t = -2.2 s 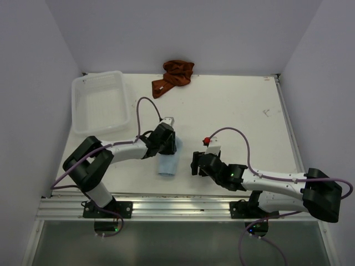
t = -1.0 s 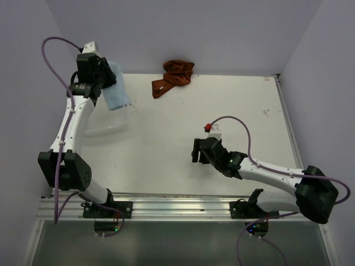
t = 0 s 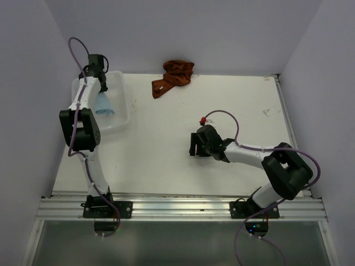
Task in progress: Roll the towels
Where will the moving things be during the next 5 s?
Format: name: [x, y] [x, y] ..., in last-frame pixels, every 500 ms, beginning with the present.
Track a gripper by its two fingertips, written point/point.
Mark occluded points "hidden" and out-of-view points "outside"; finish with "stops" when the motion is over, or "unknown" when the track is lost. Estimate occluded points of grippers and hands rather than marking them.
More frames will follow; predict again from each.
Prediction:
rolled light blue towel: [103, 101] [110, 106] stops
robot's left gripper: [95, 92]/[100, 91] [106, 101]/[111, 100] [110, 103]/[118, 101] [109, 105]/[123, 101] [108, 104]/[123, 99] [103, 99]/[119, 94] [99, 88]/[115, 84] [106, 93]/[110, 92] [109, 99]/[113, 98] [107, 100]/[116, 97] [103, 94]/[117, 89]

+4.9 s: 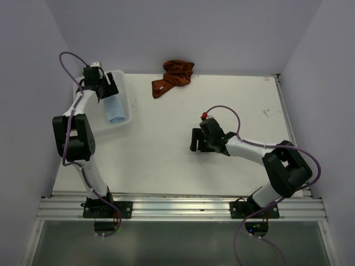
rust brown towel: [173, 77] [173, 77] [173, 77] [173, 77] [173, 77] [174, 84] [178, 123] [189, 151] [194, 157] [201, 156] [203, 156]
robot's left gripper: [104, 95]/[117, 91] [107, 86]/[125, 82] [127, 93]/[146, 93] [129, 92]/[149, 93] [130, 93]/[150, 93] [131, 93]/[151, 94] [130, 93]/[149, 94] [157, 107]/[173, 110] [177, 143]/[189, 149] [193, 154]/[202, 167] [199, 153]/[208, 164]
robot's right gripper: [191, 148]/[203, 148] [186, 130]/[198, 130] [170, 94]/[179, 95] [161, 95]/[169, 97] [156, 92]/[163, 96] [160, 98]/[160, 98] [182, 112]/[182, 112] [221, 157]/[221, 157] [223, 158]/[223, 158] [229, 149]/[229, 149] [230, 150]/[230, 150]

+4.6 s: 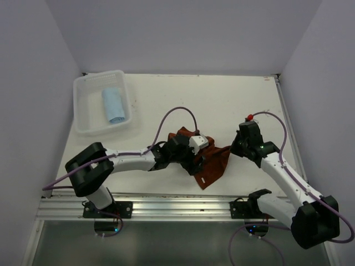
rust brown towel: [203, 156] [203, 156] [203, 148] [203, 140] [203, 130] [207, 128] [208, 131] stops
robot's left gripper: [193, 156]/[202, 169] [199, 153]/[208, 164] [199, 153]/[199, 153] [176, 118]/[176, 118] [139, 114]/[141, 114] [153, 131]/[163, 133] [166, 114]/[178, 117] [170, 113]/[181, 115] [169, 113]/[179, 115] [171, 116]/[179, 118] [172, 116]/[177, 118]
robot's right gripper: [230, 149]/[230, 149] [230, 150]/[230, 150] [230, 148]/[230, 148] [230, 112]/[230, 112] [237, 80]/[237, 80] [250, 101]/[250, 101] [252, 113]/[252, 113] stops

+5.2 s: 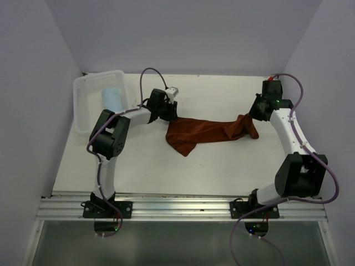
rust brown towel: [207, 132] [207, 132] [189, 117] [188, 122] [189, 126] [189, 126] [189, 126] [189, 125] [188, 122] [188, 114] [189, 116]
robot's left gripper: [173, 116]/[177, 118] [172, 117]/[172, 117] [143, 96]/[143, 96] [132, 114]/[132, 114] [131, 118]/[131, 118] [130, 118]/[130, 118] [131, 118]/[131, 118] [131, 118]/[131, 118] [130, 116]/[130, 116] [118, 86]/[118, 86] [110, 92]/[110, 92]
robot's right gripper: [252, 116]/[252, 116] [251, 116]/[251, 116] [241, 113]/[241, 113] [232, 133]/[239, 134] [235, 148]/[236, 148] [234, 151]/[238, 152] [234, 155]/[240, 155] [234, 148]/[235, 148] [236, 130]/[236, 130] [262, 97]/[262, 97] [282, 102]/[282, 102]

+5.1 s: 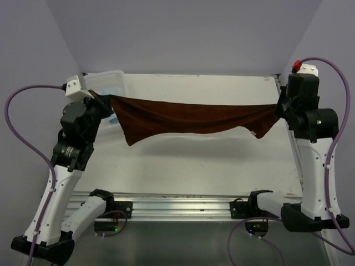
rust brown towel: [190, 117] [193, 128] [195, 131] [195, 129] [197, 132] [199, 136] [200, 138] stops
robot's left gripper: [109, 95]/[109, 95] [116, 99]/[116, 99] [128, 101]/[128, 101] [133, 99]/[133, 99] [133, 107]/[133, 107] [132, 115]/[132, 115] [132, 122]/[132, 122] [132, 129]/[132, 129] [133, 131]/[133, 131] [131, 129]/[136, 128] [131, 127]/[140, 125]
robot's right gripper: [284, 107]/[284, 107] [277, 114]/[277, 114] [260, 110]/[260, 110] [259, 109]/[259, 109] [267, 116]/[267, 116] [267, 130]/[267, 130] [270, 135]/[270, 135] [269, 140]/[269, 140] [266, 144]/[267, 144] [263, 144]/[272, 147] [267, 144]/[276, 149]

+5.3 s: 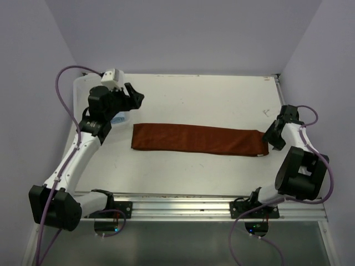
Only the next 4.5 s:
rust brown towel: [200, 140] [200, 140] [200, 140] [200, 140] [210, 139] [208, 137] [199, 136] [189, 136] [185, 136] [182, 136]
robot's left gripper: [130, 97]/[143, 96] [141, 110]/[155, 112] [140, 111]/[155, 113] [139, 111]/[154, 113] [139, 111]/[155, 113] [139, 113]/[155, 115] [139, 113]/[155, 115] [136, 112]/[153, 114] stops
robot's right gripper: [265, 143]/[273, 148] [265, 138]/[272, 143] [263, 142]/[270, 146] [265, 144]/[265, 144] [278, 135]/[278, 135] [267, 115]/[267, 115] [226, 109]/[226, 109] [191, 111]/[191, 111] [171, 118]/[171, 118] [163, 117]/[163, 117]

